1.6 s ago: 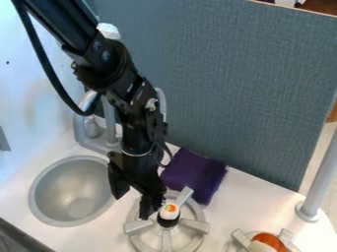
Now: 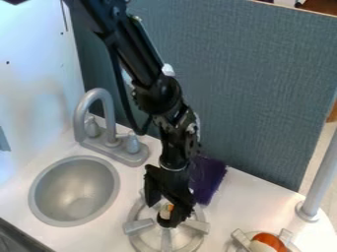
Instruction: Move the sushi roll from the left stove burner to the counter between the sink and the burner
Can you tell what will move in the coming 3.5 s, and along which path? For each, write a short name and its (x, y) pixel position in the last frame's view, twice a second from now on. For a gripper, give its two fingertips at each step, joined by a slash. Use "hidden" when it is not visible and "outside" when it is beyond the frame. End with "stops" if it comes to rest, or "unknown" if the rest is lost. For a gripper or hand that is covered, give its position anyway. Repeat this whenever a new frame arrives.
toy sushi roll: (168, 215) (168, 216) (155, 210) (131, 213) (103, 223) (98, 228) stops
black robot gripper: (150, 206)/(174, 227) (155, 213)/(174, 231) (144, 211)/(159, 225) (122, 214)/(135, 227) (93, 224)/(107, 237) (87, 229)/(101, 242) (91, 231)/(106, 245) (85, 222)/(107, 241)

